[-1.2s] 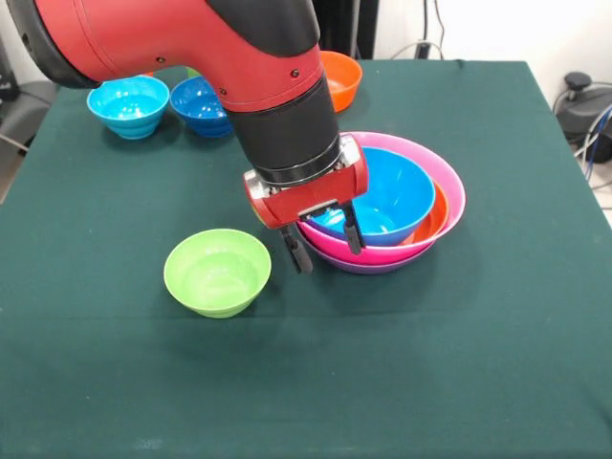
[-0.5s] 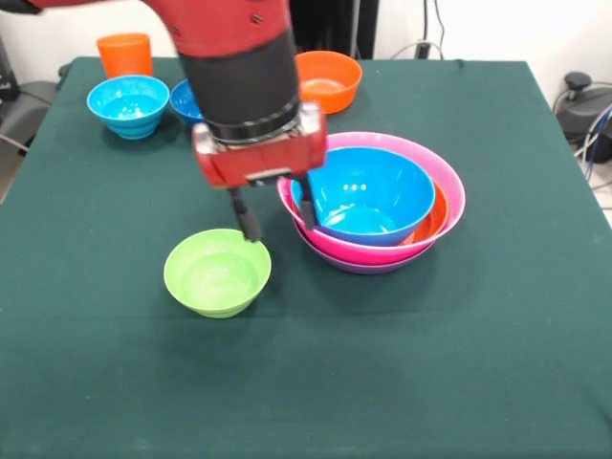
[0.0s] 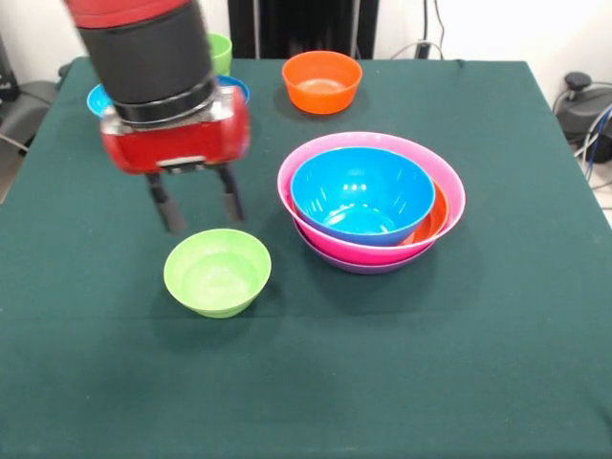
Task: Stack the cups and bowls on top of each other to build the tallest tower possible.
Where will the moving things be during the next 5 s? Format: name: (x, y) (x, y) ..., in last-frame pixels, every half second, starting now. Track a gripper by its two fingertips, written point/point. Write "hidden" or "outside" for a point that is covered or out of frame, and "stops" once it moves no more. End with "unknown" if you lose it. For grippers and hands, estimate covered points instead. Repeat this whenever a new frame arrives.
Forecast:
gripper: (239, 222)/(194, 229) (133, 274)/(82, 278) (128, 328)/(78, 334) (154, 333)/(107, 339) (167, 331)/(120, 338) (209, 313)/(164, 322) (258, 279)/(217, 291) (251, 286)/(210, 297) (242, 291)/(200, 302) (228, 298)/(185, 309) (225, 273)/(184, 285)

